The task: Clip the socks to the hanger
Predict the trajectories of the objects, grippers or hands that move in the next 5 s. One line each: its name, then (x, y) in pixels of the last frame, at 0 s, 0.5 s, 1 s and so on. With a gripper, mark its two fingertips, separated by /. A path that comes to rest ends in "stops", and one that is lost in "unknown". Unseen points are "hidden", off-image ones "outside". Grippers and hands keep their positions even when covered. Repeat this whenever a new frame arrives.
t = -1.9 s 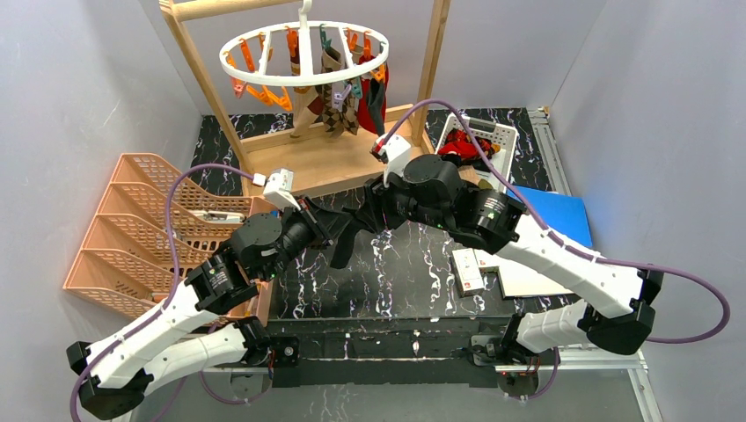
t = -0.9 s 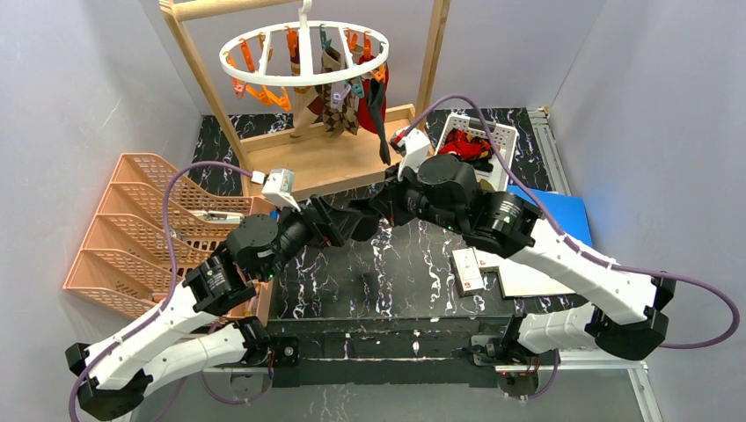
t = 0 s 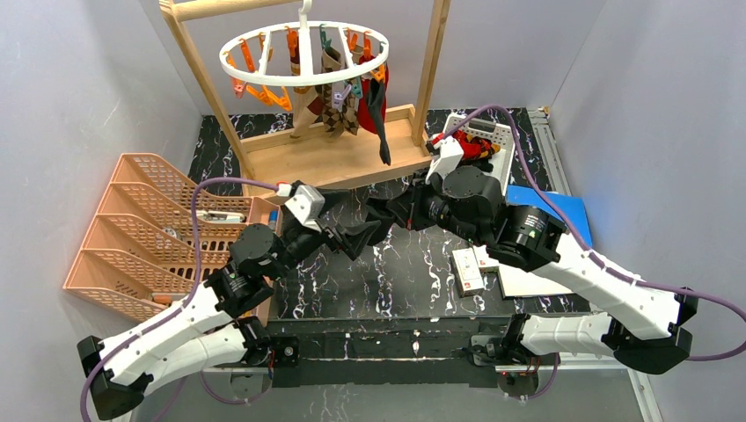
black sock: (378, 219) (373, 218) (374, 219) (371, 221) (363, 226) (365, 230) (362, 232) (361, 236) (361, 240) (358, 233) (359, 231)
robot's left gripper: (350, 191)/(379, 219) (352, 191)/(382, 218) (320, 186)/(358, 194) (330, 207)/(360, 230) (355, 214)/(372, 233) (356, 212)/(372, 230) (356, 215)/(365, 225) (349, 208)/(371, 234) (348, 207)/(370, 233) (339, 207)/(365, 236) (353, 214)/(374, 246)
robot's right gripper: (388, 203)/(388, 203) (386, 200)/(386, 200) (386, 200)/(386, 200) (380, 206)/(380, 206) (373, 210)/(373, 210) (372, 214)/(372, 214) (369, 216)/(369, 216) (369, 216)/(369, 216) (364, 222)/(364, 222) (370, 216)/(370, 216) (371, 216)/(371, 216)

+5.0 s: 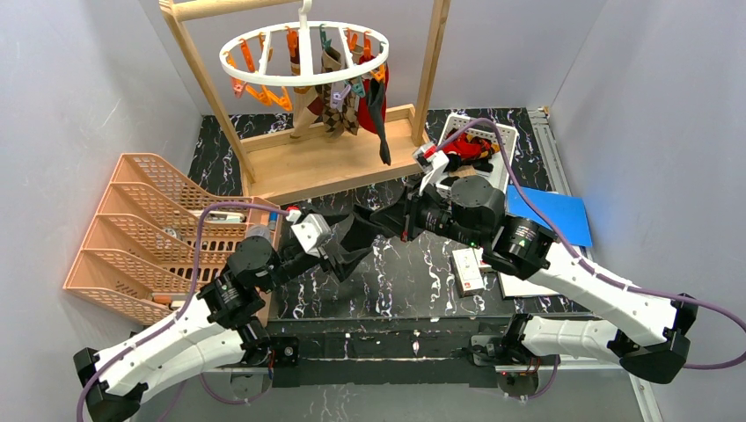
robot's left gripper: (350, 214)/(372, 246) (350, 210)/(372, 240) (349, 206)/(368, 230) (358, 211)/(369, 228) (363, 220)/(366, 224) (362, 222)/(363, 224) (355, 211)/(370, 233) (358, 210)/(373, 232) (361, 213)/(372, 230) (361, 210)/(373, 229) (368, 220)/(369, 222)

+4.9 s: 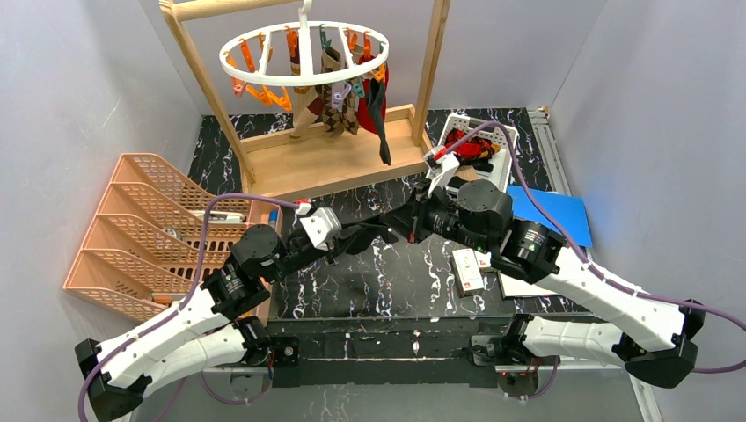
black sock: (365, 234) (367, 240) (359, 241) (354, 237) (357, 231) (347, 234) (340, 236) (335, 237) (333, 237) (333, 238) (339, 233)
robot's left gripper: (368, 221)/(369, 223) (369, 219)/(370, 222) (358, 222)/(360, 224) (354, 217)/(356, 219) (355, 213)/(357, 214) (343, 217)/(345, 219) (339, 219)/(341, 221) (331, 220)/(333, 222) (330, 222)/(331, 223) (331, 221)/(333, 223) (336, 217)/(338, 219)
robot's right gripper: (381, 215)/(381, 215) (375, 211)/(392, 204) (376, 159)/(400, 154) (399, 136)/(421, 134) (397, 87)/(415, 88) (389, 47)/(401, 62) (380, 48)/(386, 63) (374, 61)/(377, 71) (360, 66)/(362, 73) (336, 80)/(340, 89) (352, 94)/(363, 102)

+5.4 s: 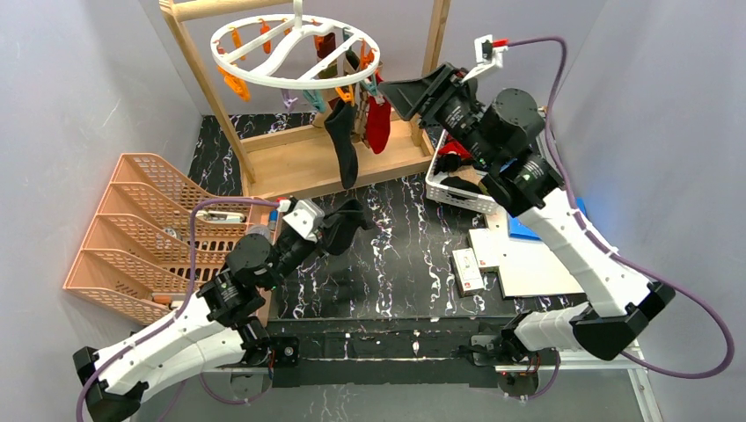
black sock: (346, 226) (378, 181) (373, 144) (359, 135) (355, 138) stops
robot's left gripper: (344, 208)/(346, 210) (385, 160)/(387, 161) (353, 122)/(355, 123) (352, 120)/(354, 121) (348, 122)/(351, 122) stops
robot's right gripper: (381, 83)/(396, 86) (390, 99)/(413, 96) (402, 99)/(427, 96) (385, 94)/(411, 87) (386, 86)/(407, 72) (370, 91)/(390, 72) (360, 92)/(380, 75) (357, 89)/(378, 73) (357, 82)/(376, 67) (359, 76)/(371, 68) (359, 74)/(368, 68)

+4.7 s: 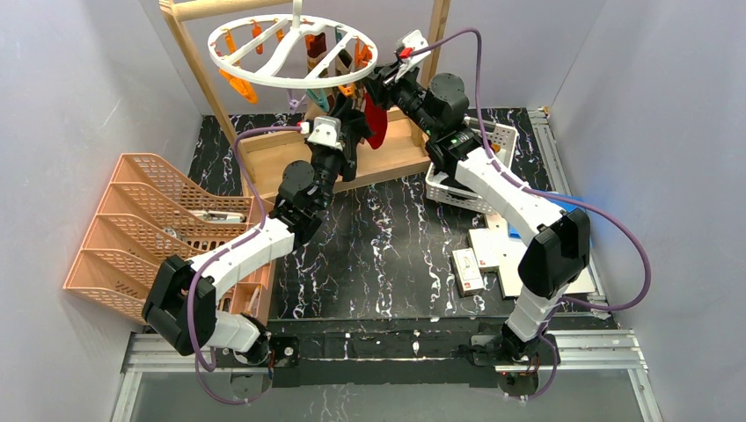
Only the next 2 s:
black sock: (353, 139) (353, 139) (363, 135) (372, 135) (368, 131)
robot's left gripper: (346, 121)/(348, 121) (347, 121)/(349, 121) (359, 118)/(361, 118) (370, 116)/(372, 117) (365, 111)/(368, 112)

